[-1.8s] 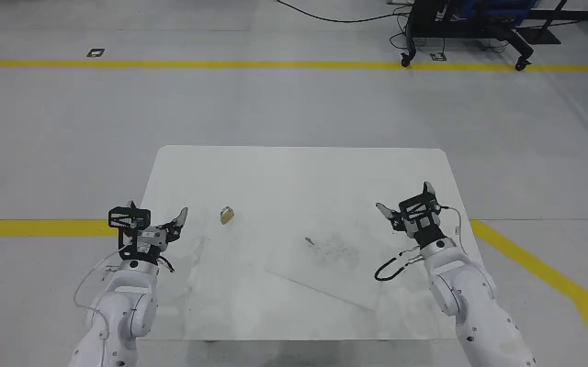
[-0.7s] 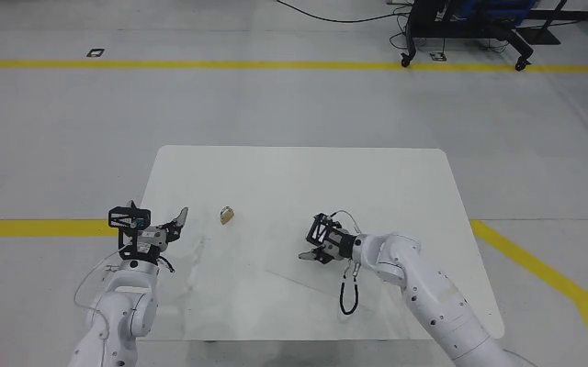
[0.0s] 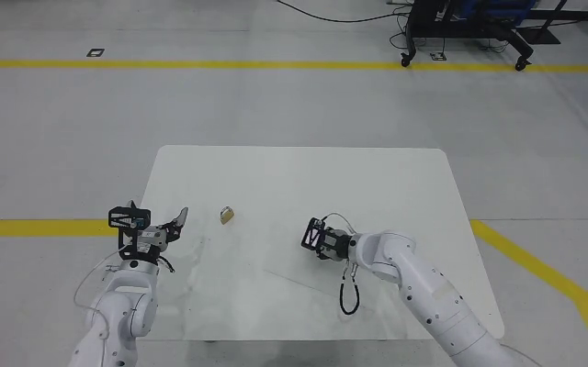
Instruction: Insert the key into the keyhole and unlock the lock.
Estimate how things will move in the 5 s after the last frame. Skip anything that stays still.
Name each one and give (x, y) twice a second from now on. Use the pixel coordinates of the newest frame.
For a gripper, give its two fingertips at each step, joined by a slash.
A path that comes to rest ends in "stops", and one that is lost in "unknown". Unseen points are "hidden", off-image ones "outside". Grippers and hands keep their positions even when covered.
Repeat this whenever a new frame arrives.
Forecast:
small silver key: hidden (305, 235) (303, 236) (305, 236) (307, 231) (311, 232) (310, 234) (299, 238) (299, 231) (298, 229) (294, 228)
robot's left gripper: (133, 204)/(192, 210) (133, 204)/(192, 210) (165, 200)/(219, 216) (230, 204)/(272, 240) (246, 209)/(280, 246) (230, 190)/(276, 223) (247, 198)/(275, 228) (278, 210)/(278, 231) (296, 235)/(296, 238) (291, 229)/(291, 239) (292, 231)/(292, 240)
robot's right gripper: (307, 239)/(307, 238) (303, 234)/(303, 234) (301, 235)/(302, 234) (304, 235)/(305, 234) (307, 230)/(307, 229) (313, 231)/(313, 231) (315, 228)/(315, 227) (299, 232)/(299, 232) (303, 225)/(303, 225) (302, 222)/(302, 222) (294, 224)/(294, 223)

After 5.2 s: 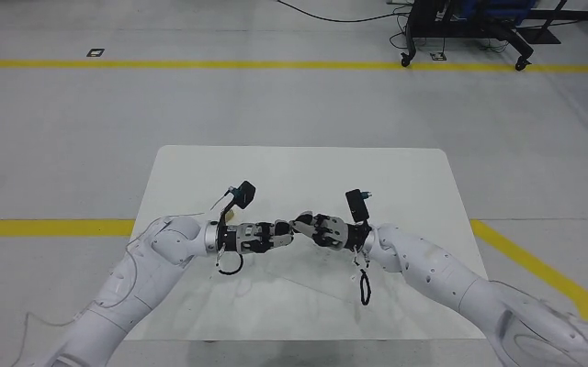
small silver key: (292, 226) (291, 222) (291, 225) (292, 233) (293, 240) (294, 241) (295, 243) (311, 227) (344, 218) stops
robot's left gripper: (293, 234)/(293, 240) (289, 228)/(289, 229) (276, 210)/(276, 210) (282, 228)/(282, 228) (290, 245)/(290, 245) (292, 248)/(293, 248) (292, 245)/(292, 245) (272, 212)/(282, 242) (202, 184)/(233, 216) (212, 192)/(241, 214) (221, 203)/(238, 216)
robot's right gripper: (293, 222)/(293, 222) (293, 222)/(293, 221) (297, 242)/(295, 209) (301, 251)/(308, 210) (302, 253)/(302, 231) (295, 251)/(295, 240) (295, 243)/(296, 243) (315, 222)/(315, 222) (350, 217)/(350, 217) stops

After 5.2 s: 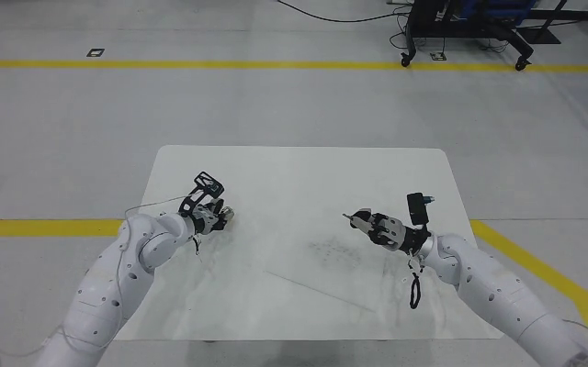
small silver key: (348, 217) (348, 217) (347, 216) (336, 213) (323, 203) (321, 191) (309, 195) (308, 203) stops
brass padlock: (227, 215) (233, 213) (248, 206) (263, 208) (272, 193) (278, 191) (287, 199) (293, 193) (298, 190) stops
robot's left gripper: (223, 205)/(236, 215) (231, 210)/(231, 211) (248, 197)/(248, 198) (268, 191)/(269, 191) (276, 188)/(276, 188) (280, 180)/(280, 180) (293, 195)/(293, 194) (299, 187)/(299, 187) stops
robot's right gripper: (350, 217)/(350, 217) (350, 217)/(350, 217) (350, 217)/(350, 217) (334, 210)/(335, 210) (324, 205)/(324, 205) (327, 191)/(327, 191) (310, 197)/(311, 196) (311, 200)/(311, 200) stops

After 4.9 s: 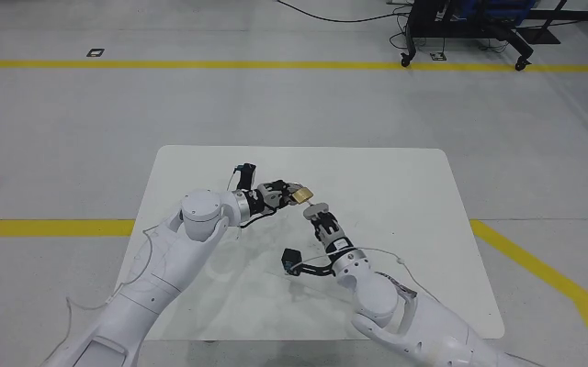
small silver key: (311, 204) (309, 202) (308, 201) (308, 199) (307, 197) (306, 196) (311, 213) (312, 229) (304, 217) (303, 203) (303, 203)
brass padlock: (300, 194) (302, 195) (302, 195) (301, 195) (298, 189) (296, 188) (301, 203) (305, 217) (299, 205) (296, 191) (296, 192)
robot's left gripper: (302, 187)/(302, 187) (304, 189)/(304, 189) (304, 190)/(305, 189) (304, 190)/(304, 190) (299, 183)/(299, 183) (296, 182)/(296, 181) (303, 195)/(303, 195) (308, 210)/(308, 209) (301, 189)/(301, 189) (300, 183)/(300, 182) (299, 183)/(299, 183)
robot's right gripper: (311, 205)/(311, 204) (311, 203)/(311, 203) (309, 202)/(309, 201) (313, 209)/(311, 191) (309, 230)/(324, 188) (331, 231)/(334, 221) (312, 247)/(312, 247) (312, 236)/(312, 236) (309, 226)/(309, 226) (299, 221)/(301, 211) (301, 216)/(306, 198)

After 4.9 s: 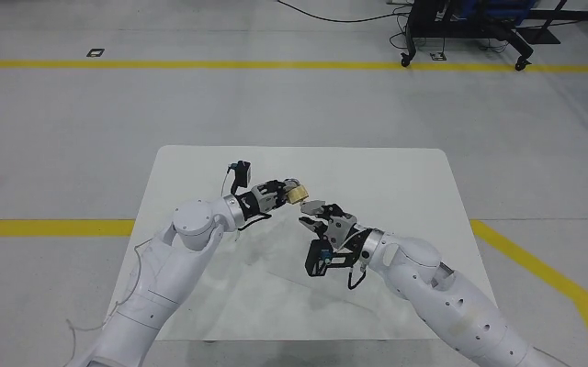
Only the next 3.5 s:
small silver key: (303, 203) (303, 203) (308, 203) (310, 204) (307, 230) (304, 255) stops
brass padlock: (296, 192) (296, 192) (298, 190) (299, 193) (301, 217) (302, 241) stops
robot's left gripper: (299, 183)/(299, 183) (300, 184)/(300, 184) (299, 183)/(299, 183) (297, 183)/(297, 183) (307, 226)/(307, 226) (287, 236)/(317, 224) (276, 209)/(308, 188) (268, 203)/(294, 177)
robot's right gripper: (300, 219)/(306, 198) (303, 203)/(303, 203) (314, 197)/(314, 196) (324, 198)/(327, 193) (358, 219)/(391, 164) stops

